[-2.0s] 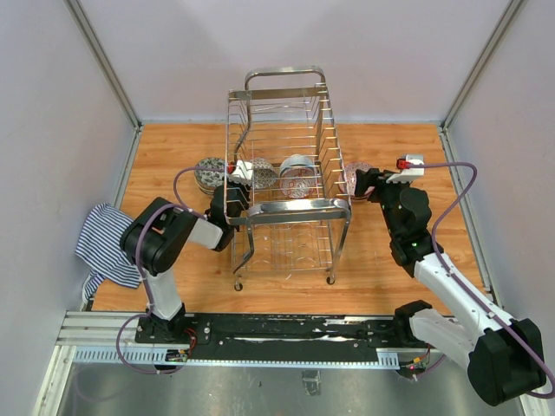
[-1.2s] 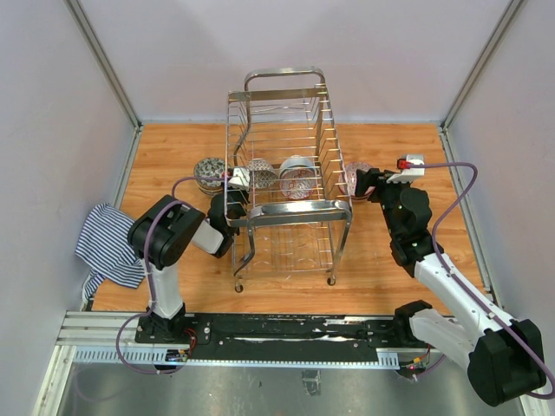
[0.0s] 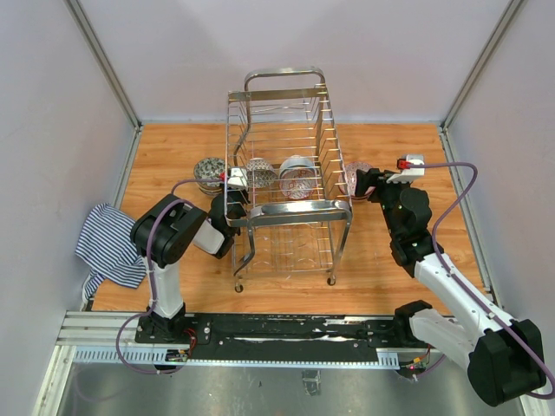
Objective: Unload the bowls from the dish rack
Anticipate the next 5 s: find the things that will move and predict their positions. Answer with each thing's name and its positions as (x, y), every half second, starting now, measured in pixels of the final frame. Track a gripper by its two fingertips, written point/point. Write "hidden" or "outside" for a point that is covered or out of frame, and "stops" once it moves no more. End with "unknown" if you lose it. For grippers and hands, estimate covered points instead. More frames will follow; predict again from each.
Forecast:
dark lattice-patterned bowl: (259, 172) (259, 172) (262, 161) (260, 161) (247, 164) (230, 163) (217, 153) (219, 153) (217, 163) (214, 162) (210, 161)
robot's left gripper: (243, 173)/(244, 173) (243, 173)/(244, 173) (244, 162)/(245, 163) (243, 162)/(244, 162) (228, 166)/(229, 166) (211, 166)/(212, 166) (199, 155)/(200, 155) (203, 160)/(204, 159) (201, 170)/(202, 169) (198, 168)/(199, 168) (195, 168)/(196, 168)

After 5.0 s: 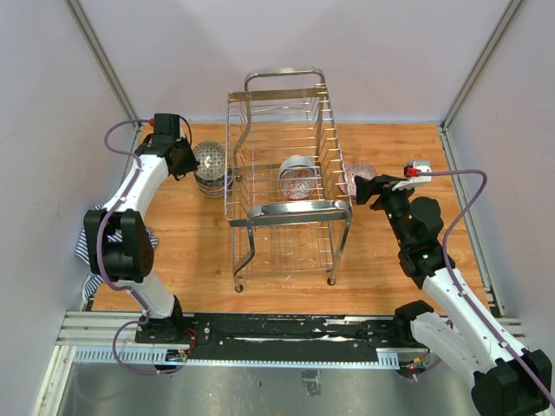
robot's left gripper: (195, 168)/(196, 168) (197, 172)/(198, 171) (197, 175)/(198, 174) (196, 175)/(199, 175) (193, 175)/(201, 172) (185, 170)/(196, 165) (174, 159)/(198, 148) (188, 164)/(210, 155) (198, 174)/(220, 166) (221, 184)/(241, 177) (233, 188)/(252, 182)
robot's right gripper: (358, 176)/(382, 174) (357, 176)/(382, 174) (357, 176)/(382, 174) (357, 176)/(382, 174) (358, 176)/(382, 175) (359, 177)/(384, 175) (357, 181)/(382, 180) (343, 184)/(360, 180) (325, 177)/(336, 173) (319, 174)/(329, 169) (319, 179)/(330, 175)

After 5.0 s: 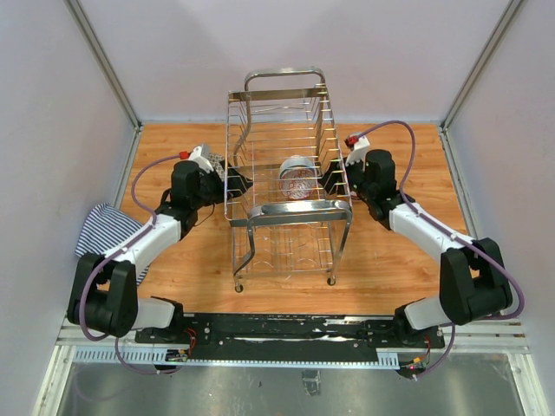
robot's left gripper: (233, 188)/(252, 182) (240, 187)/(257, 183) (257, 189)/(272, 187) (259, 188)/(273, 186) (253, 197)/(268, 195) (251, 198)/(266, 196) stops
robot's right gripper: (318, 178)/(329, 174) (315, 178)/(328, 174) (314, 181)/(327, 178) (310, 182)/(320, 179) (310, 176)/(318, 172) (309, 177)/(317, 174) stops

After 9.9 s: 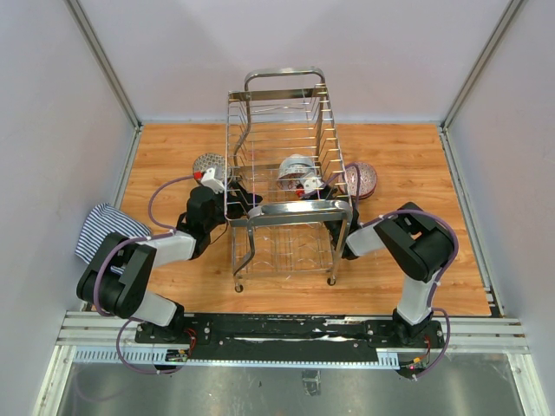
red patterned bowl: (296, 179) (295, 180) (294, 181) (296, 181) (305, 179) (314, 175) (315, 173) (313, 173) (316, 174) (331, 172) (355, 170)
white bowl: (297, 170) (297, 170) (297, 170) (298, 170) (302, 169) (308, 167) stops
robot's right gripper: (307, 172)/(308, 171) (307, 171)/(308, 170) (306, 169)/(307, 168) (309, 168)/(310, 167) (321, 167)/(322, 166) (334, 165)/(336, 164) (333, 164)/(335, 163) (331, 164)/(332, 163) (334, 166)/(335, 166) (348, 166)/(349, 165) (375, 166)/(376, 166)

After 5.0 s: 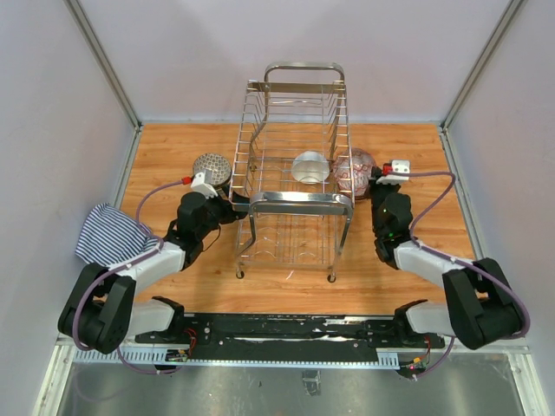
robot's right gripper: (374, 166)/(375, 166) (376, 161)/(378, 161) (377, 171)/(379, 171) (375, 172)/(376, 172) (373, 173)/(374, 173) (372, 174)/(378, 176) (370, 165)/(383, 167) (348, 159)/(362, 156) (323, 164)/(336, 157) (313, 164)/(326, 156) (315, 161)/(325, 155)

